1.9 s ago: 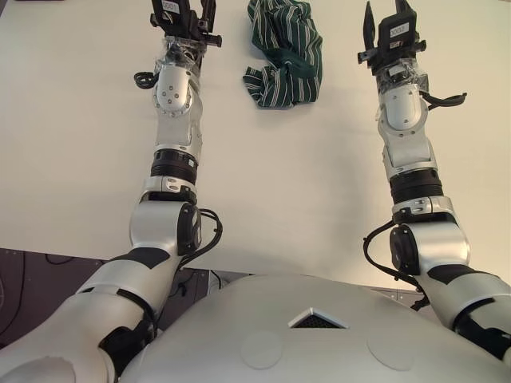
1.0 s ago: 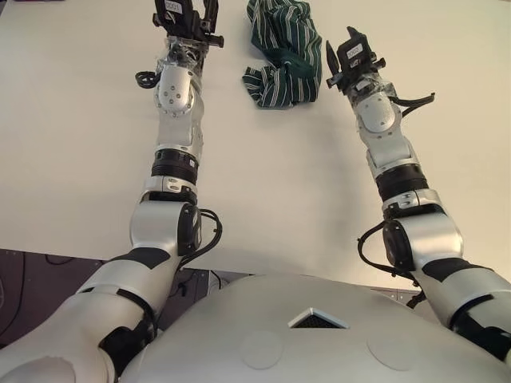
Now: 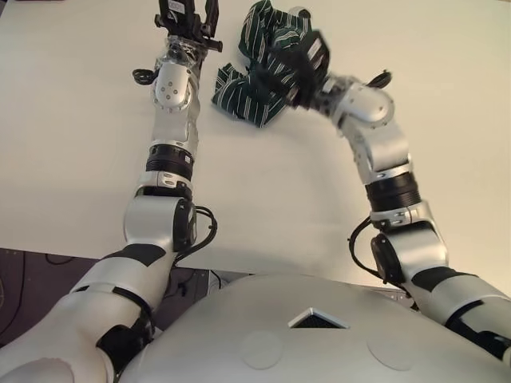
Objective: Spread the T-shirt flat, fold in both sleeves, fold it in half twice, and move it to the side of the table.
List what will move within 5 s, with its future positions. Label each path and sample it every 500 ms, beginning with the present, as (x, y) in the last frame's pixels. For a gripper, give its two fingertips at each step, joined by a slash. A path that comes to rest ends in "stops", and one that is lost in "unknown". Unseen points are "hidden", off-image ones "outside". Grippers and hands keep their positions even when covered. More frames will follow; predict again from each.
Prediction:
green striped T-shirt: (267, 65) (288, 122) (259, 137) (259, 137) (257, 137) (287, 101) (310, 95) (324, 91) (329, 86) (335, 55) (322, 14)
left gripper: (214, 0)/(193, 0) (281, 129)/(279, 124) (236, 142)/(238, 117) (248, 114)/(242, 89) (252, 105)/(244, 81) (219, 117)/(209, 89) (257, 122)/(246, 96) (279, 117)/(271, 101) (278, 88)/(276, 83) (279, 61)/(277, 57) outside
right gripper: (254, 68)/(269, 50) (307, 73)/(312, 68) (323, 47)/(339, 27) (299, 95)/(305, 72) (291, 111)/(291, 105) (342, 37)/(345, 31) (367, 44)/(370, 39) (380, 49)/(384, 44) (382, 37)/(386, 32) (388, 18)/(392, 13) outside

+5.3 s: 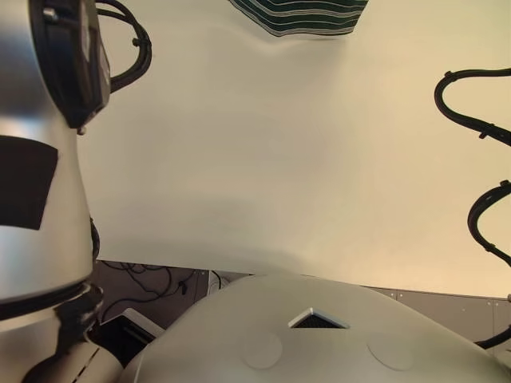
green striped T-shirt: (302, 4) (279, 88) (263, 162) (262, 162) (267, 140) (267, 140) (267, 140) (268, 140) (274, 138) (278, 137) (279, 137)
left gripper: outside (193, 229)/(193, 225) (187, 259)/(192, 247) (207, 203)/(211, 191) (246, 78)/(243, 74) (163, 131)/(155, 125) (142, 157)/(136, 151) (168, 161)/(165, 157) (212, 154)/(209, 150) (240, 154)/(234, 146) (252, 149)/(241, 137)
right gripper: outside (331, 234)/(332, 230) (339, 249)/(340, 234) (346, 190)/(348, 174) (347, 74)/(351, 69) (377, 66)/(397, 57) (384, 66)/(409, 55) (379, 69)/(403, 58) (385, 64)/(410, 54) (389, 85)/(412, 74) (386, 118)/(404, 108)

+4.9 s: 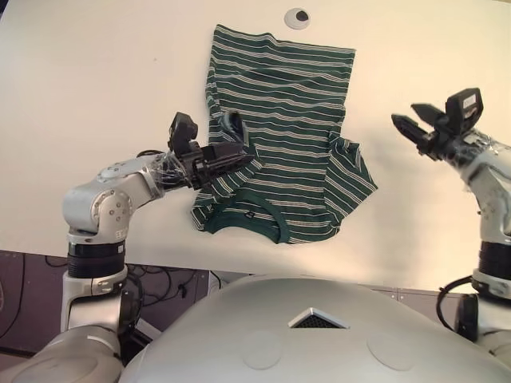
green striped T-shirt: (279, 137) (277, 135) (275, 134) (274, 132) (274, 132) (274, 132) (274, 130) (275, 127) (270, 188) (267, 169) (268, 155)
left gripper: (255, 157)/(244, 144) (240, 119)/(226, 106) (226, 80)/(207, 67) (209, 85)/(190, 69) (187, 155)/(175, 131) (172, 241)/(176, 213) (203, 231)/(204, 212) (225, 223)/(224, 219) (192, 263)/(190, 255) (230, 124)/(228, 119) (224, 123)/(222, 119)
right gripper: (391, 116)/(410, 105) (365, 129)/(378, 121) (339, 143)/(346, 137) (330, 161)/(335, 156) (345, 186)/(355, 179) (323, 263)/(332, 238) (307, 234)/(315, 217) (303, 215)/(305, 210) (336, 266)/(337, 259) (323, 142)/(326, 136) (319, 115)/(324, 109)

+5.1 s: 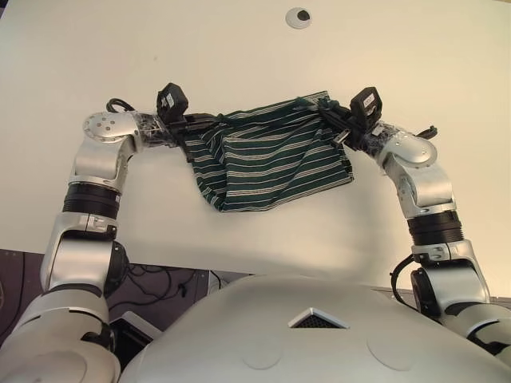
green striped T-shirt: (268, 152) (268, 152) (268, 154) (265, 143) (267, 129) (268, 114) (269, 117) (269, 117) (270, 145) (272, 151) (273, 152)
left gripper: (223, 123)/(220, 119) (203, 113)/(193, 99) (235, 149)/(239, 131) (235, 17)/(242, 5) (225, 21)/(221, 3) (216, 26)/(200, 0) (211, 177)/(209, 153) (236, 176)/(235, 167) (224, 204)/(223, 199) (217, 170)/(213, 165) (212, 121)/(202, 114)
right gripper: (318, 109)/(323, 103) (321, 112)/(337, 90) (303, 153)/(313, 123) (291, 142)/(301, 107) (320, 136)/(333, 109) (349, 130)/(364, 110) (327, 182)/(340, 151) (312, 176)/(315, 155) (315, 206)/(317, 198) (307, 178)/(313, 168) (296, 135)/(307, 120)

